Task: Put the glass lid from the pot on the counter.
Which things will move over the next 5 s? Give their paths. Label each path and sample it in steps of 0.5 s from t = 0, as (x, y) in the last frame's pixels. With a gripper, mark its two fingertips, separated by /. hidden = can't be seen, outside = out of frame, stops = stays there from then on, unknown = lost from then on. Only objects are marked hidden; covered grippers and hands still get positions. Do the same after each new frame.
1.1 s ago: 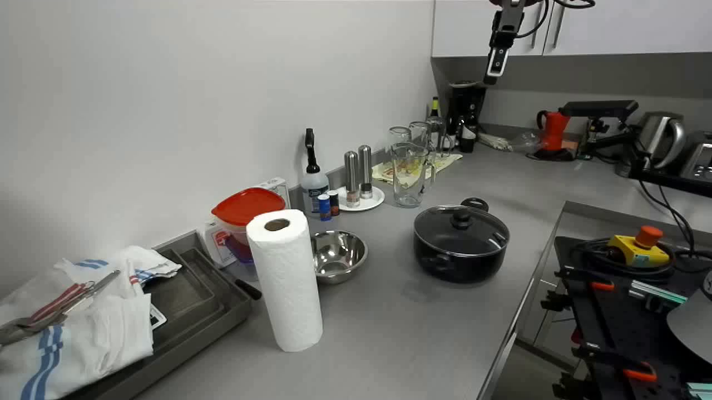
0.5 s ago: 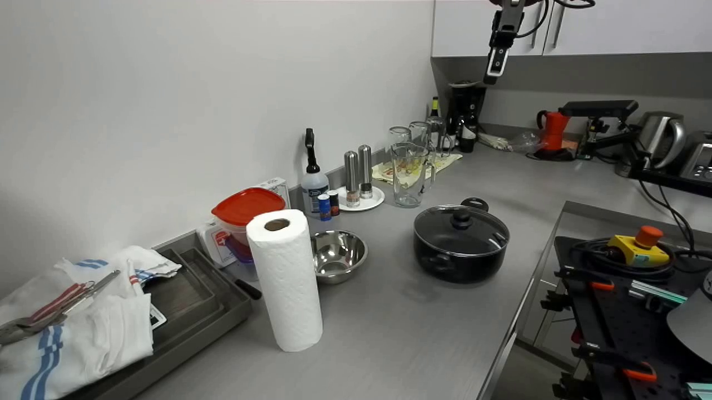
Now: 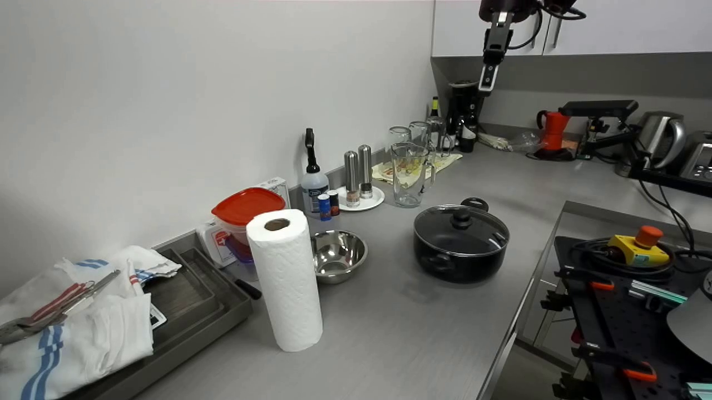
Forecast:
gripper: (484, 96)/(484, 93) (468, 120)/(461, 122) (467, 139)/(453, 143) (460, 155)/(440, 160) (457, 171)/(434, 176) (464, 187)/(439, 193) (473, 202)/(448, 209) (475, 208)/(450, 215) (472, 212)/(450, 218) (466, 215)/(453, 219) (466, 213)/(453, 217)

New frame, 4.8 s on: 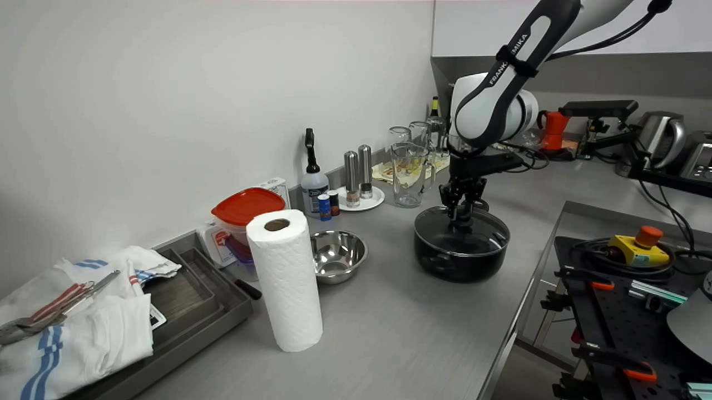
glass lid with black knob: (462, 230) (461, 222) (464, 214) (460, 225) (443, 246) (427, 266) (407, 283) (388, 300) (393, 315) (397, 322) (395, 326)
gripper: (466, 215)/(453, 219) (466, 206)/(452, 209) (468, 198)/(455, 202) (463, 206)/(450, 213) (449, 221)/(438, 232) (423, 240)/(412, 254) (398, 259)/(388, 274) (386, 274)/(377, 290) (390, 289)/(382, 305) (395, 296)/(388, 312) (394, 301)/(387, 316)

